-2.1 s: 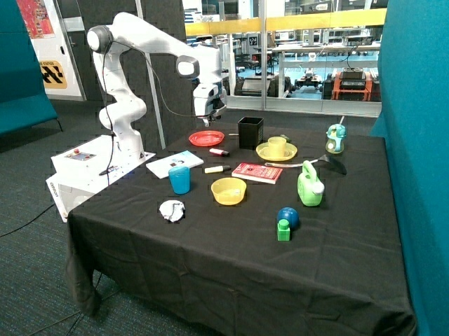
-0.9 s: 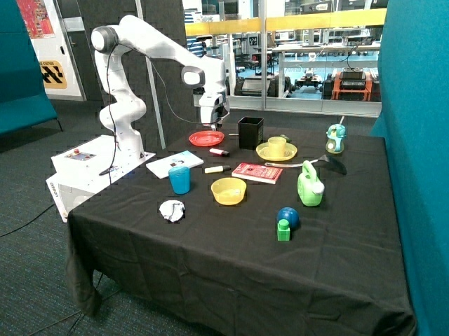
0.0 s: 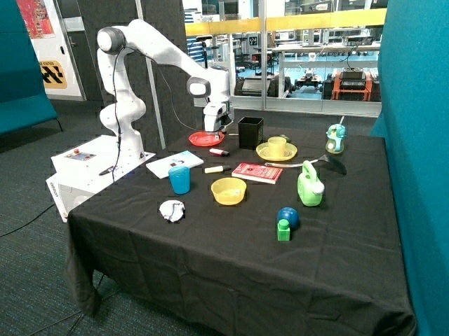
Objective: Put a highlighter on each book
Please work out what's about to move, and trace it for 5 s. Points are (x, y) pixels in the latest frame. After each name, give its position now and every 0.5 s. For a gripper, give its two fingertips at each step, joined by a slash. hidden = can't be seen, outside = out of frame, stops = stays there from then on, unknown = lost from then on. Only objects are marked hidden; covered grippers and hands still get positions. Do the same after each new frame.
gripper: (219, 139)/(225, 135) (219, 143)/(225, 139) (219, 147)/(225, 143) (219, 151)/(225, 147) (220, 154)/(225, 149) (219, 156)/(224, 152) (220, 157)/(224, 153) (221, 156)/(224, 154) (222, 156)/(224, 154) (222, 156)/(224, 154) (221, 151)/(224, 149)

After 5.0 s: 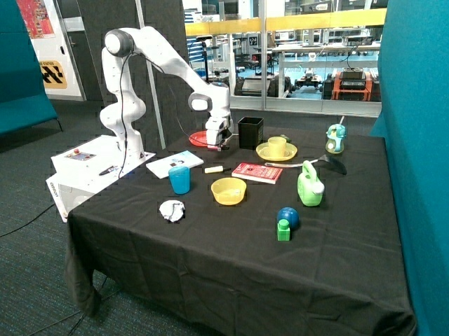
pink highlighter: (218, 147) (213, 139) (204, 136) (197, 140) (189, 144) (183, 149) (179, 155) (175, 158) (174, 160) stops
gripper: (221, 151)/(224, 149) (217, 142)/(220, 140) (208, 139)/(210, 137) (200, 141)/(201, 139) (194, 145)/(195, 143) (189, 152)/(190, 150) (184, 159)/(185, 156) (179, 161)/(180, 159) stops

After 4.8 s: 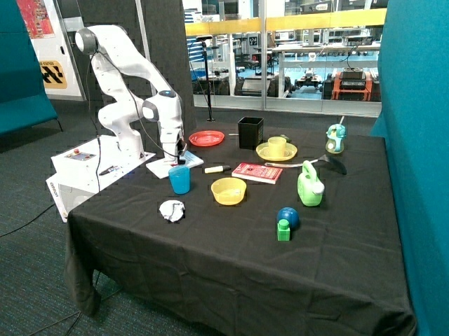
gripper: (177, 163)/(178, 160) (177, 160)/(179, 155) (184, 153)/(186, 147) (197, 151)/(198, 144) (204, 151)/(205, 146) (208, 154)/(208, 150) (210, 160)/(211, 155) (213, 163)/(213, 158) (216, 166)/(216, 161) (218, 169)/(218, 164) (219, 170)/(219, 165)

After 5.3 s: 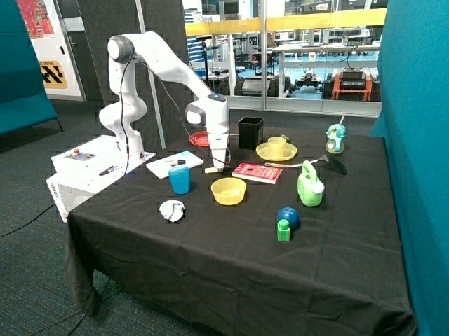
yellow highlighter: (217, 169) (217, 169) (217, 169) (216, 168) (217, 167) (218, 160) (227, 157) (236, 155) (246, 159) (251, 163) (254, 165)
gripper: (220, 170)/(220, 166) (220, 171)/(220, 167) (220, 171)/(219, 167) (219, 170)/(218, 168) (219, 169)/(219, 167) (220, 162)/(220, 159) (228, 155)/(228, 153) (238, 156)/(239, 154) (248, 160)/(249, 157) (253, 165)/(254, 162) (256, 168)/(257, 165)

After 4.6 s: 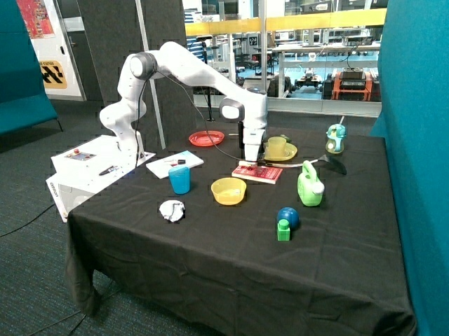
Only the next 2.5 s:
gripper: (254, 165)/(255, 163) (256, 168)/(257, 165) (257, 168)/(258, 164) (257, 167)/(258, 163) (255, 160)/(256, 156) (246, 152)/(247, 147)

